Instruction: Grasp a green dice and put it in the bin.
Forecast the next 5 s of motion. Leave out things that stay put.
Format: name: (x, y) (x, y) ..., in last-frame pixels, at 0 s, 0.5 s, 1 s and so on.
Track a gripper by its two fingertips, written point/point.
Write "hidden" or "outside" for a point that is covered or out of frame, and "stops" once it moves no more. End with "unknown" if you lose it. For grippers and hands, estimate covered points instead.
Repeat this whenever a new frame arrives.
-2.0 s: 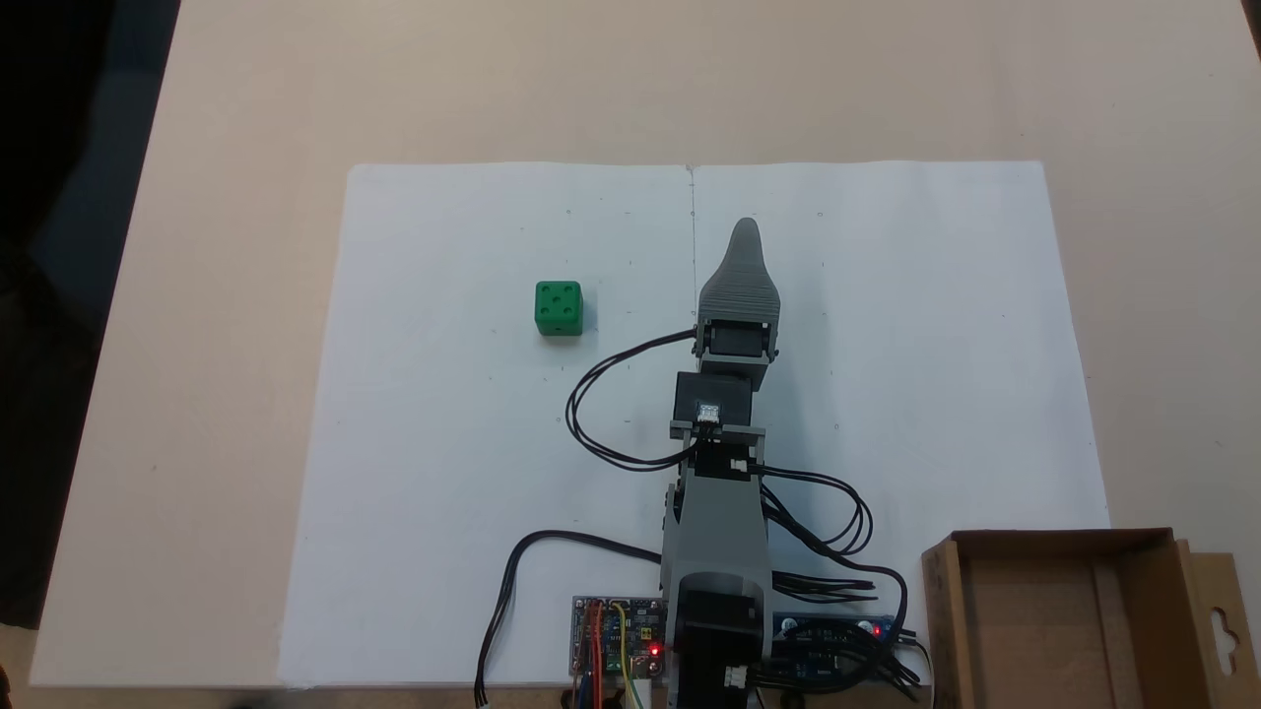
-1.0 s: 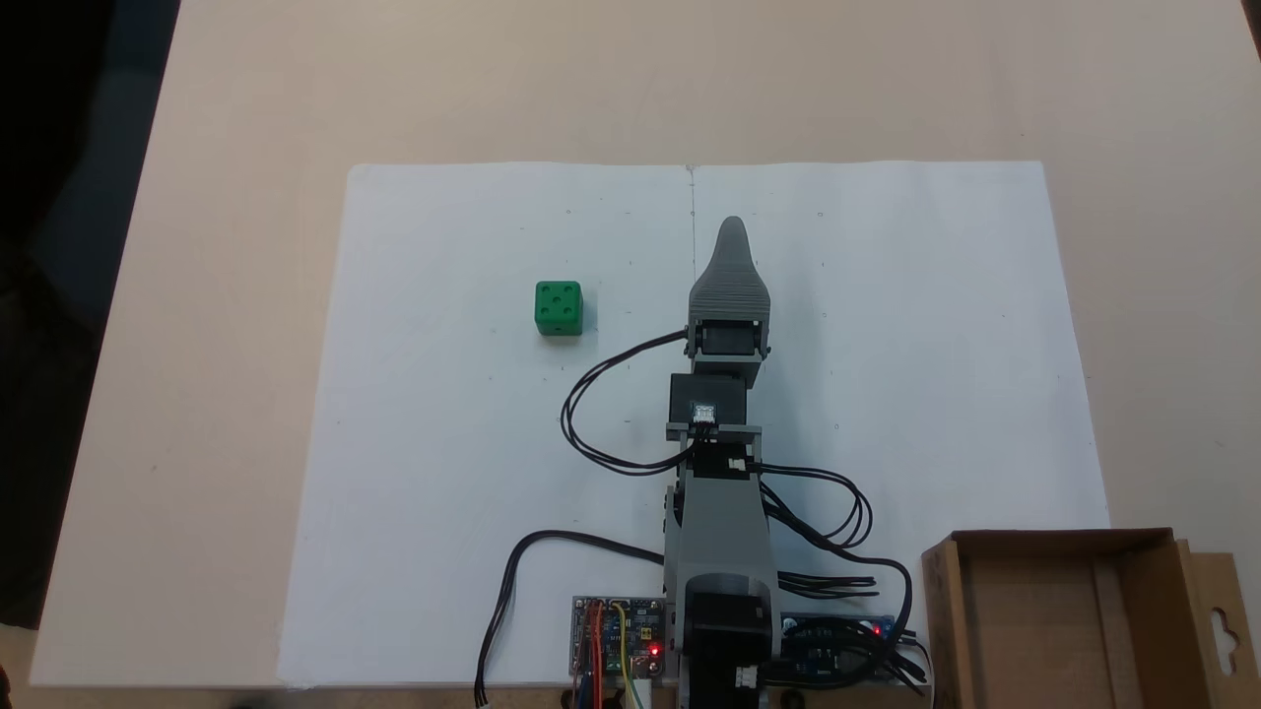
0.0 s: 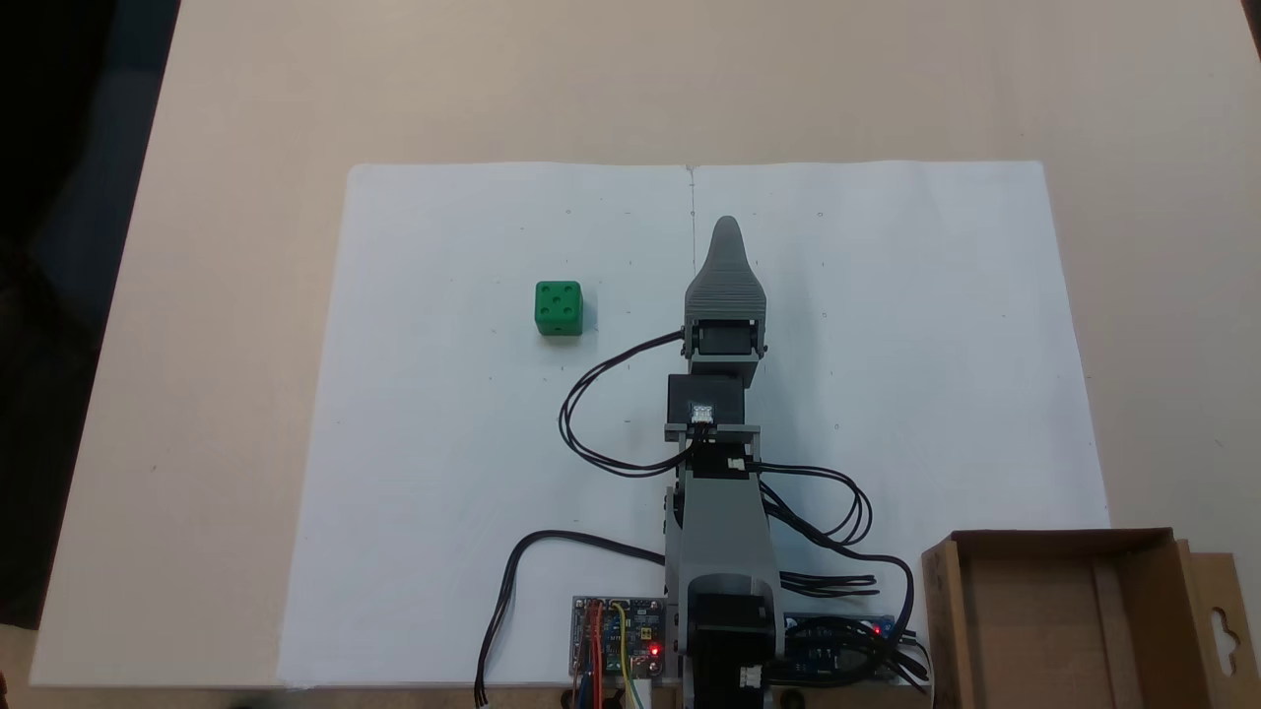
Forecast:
gripper: (728, 222)/(717, 249) (720, 173)/(710, 216) (660, 187)/(658, 252) (649, 226)/(640, 295) (610, 220)/(594, 284) (570, 256)/(561, 317) (556, 247)/(547, 307) (548, 243)/(540, 302) (534, 246)/(528, 304) (540, 254)/(533, 311) (543, 255)/(536, 311)

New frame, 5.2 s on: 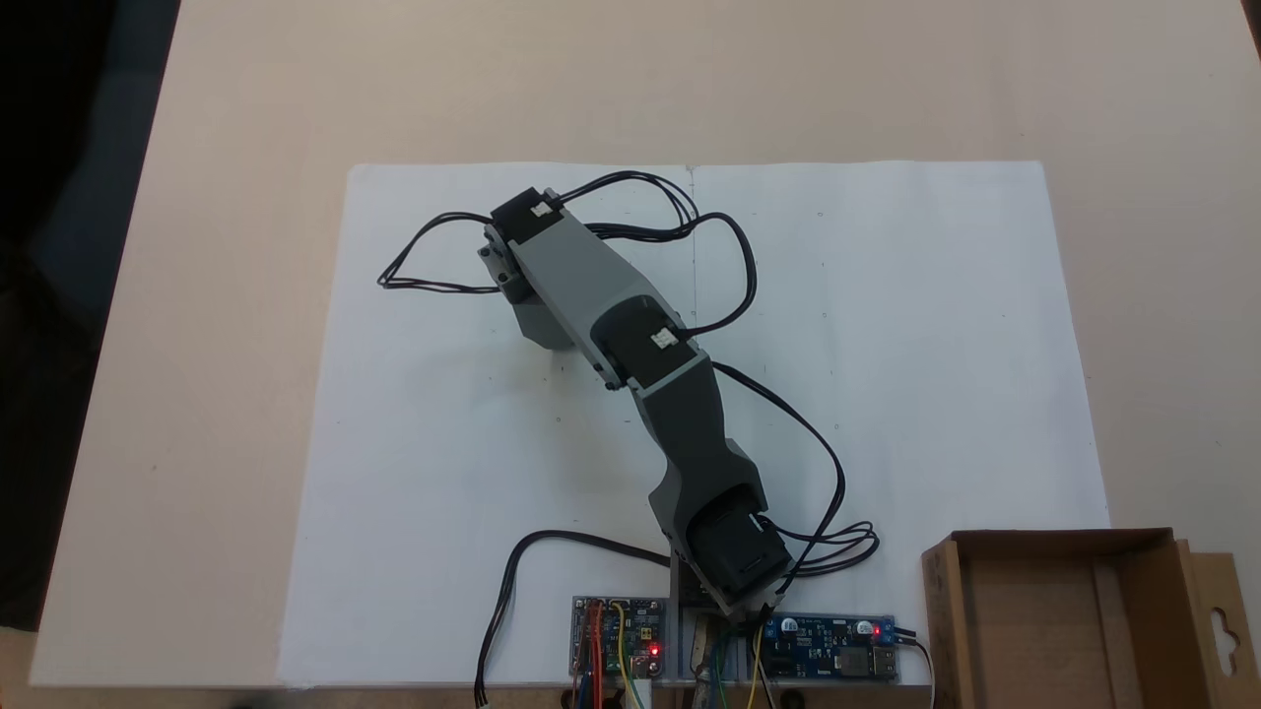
gripper: (544, 255)/(536, 311) (545, 262)/(538, 311) (543, 277)/(538, 311) (544, 282)/(539, 312) (603, 252)/(593, 282) (738, 199)/(717, 228) (908, 222)/(882, 252) (1113, 333)/(1072, 355) (1215, 521)/(1165, 531) (1194, 619)/(1145, 626) (1231, 611)/(1144, 624)

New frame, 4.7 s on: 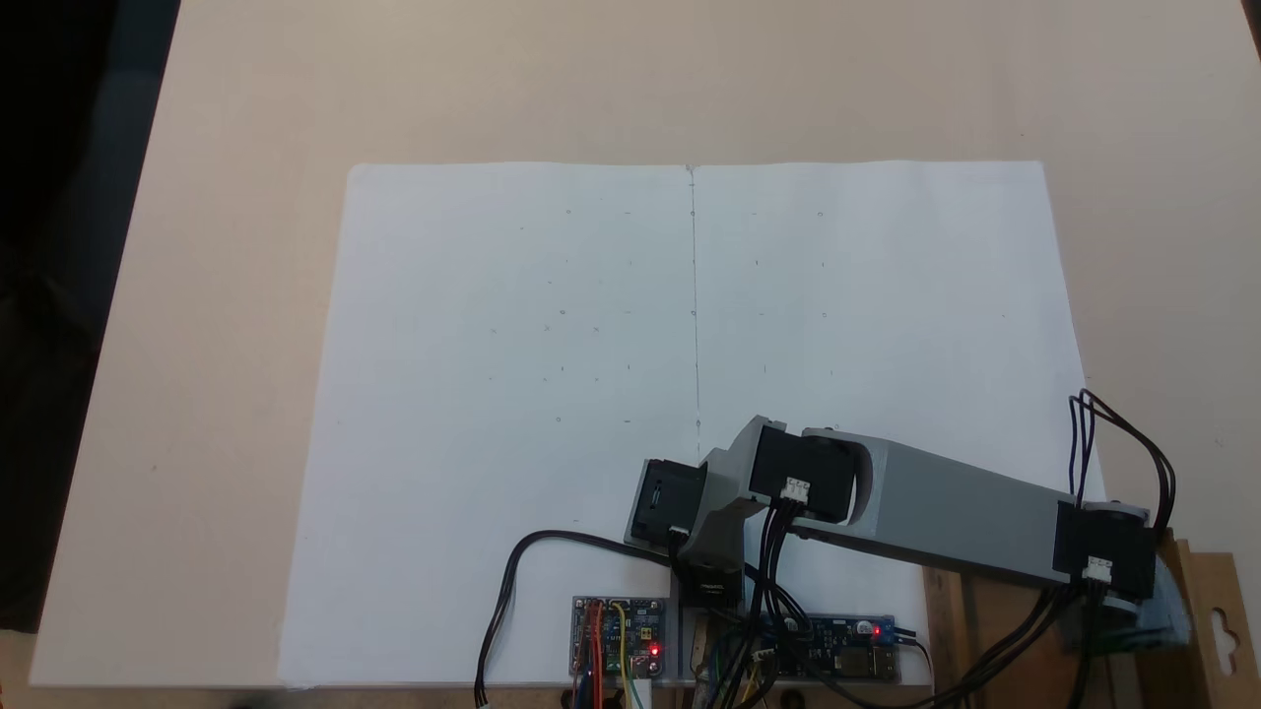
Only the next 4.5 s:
gripper: (1218, 616)/(1144, 626) (1248, 569)/(1161, 589) (1198, 297)/(1119, 339) (917, 97)/(879, 171) (705, 186)/(702, 253) (711, 236)/(705, 295) (710, 256)/(704, 307) (718, 228)/(710, 265) (725, 224)/(715, 257) (726, 222)/(716, 253)

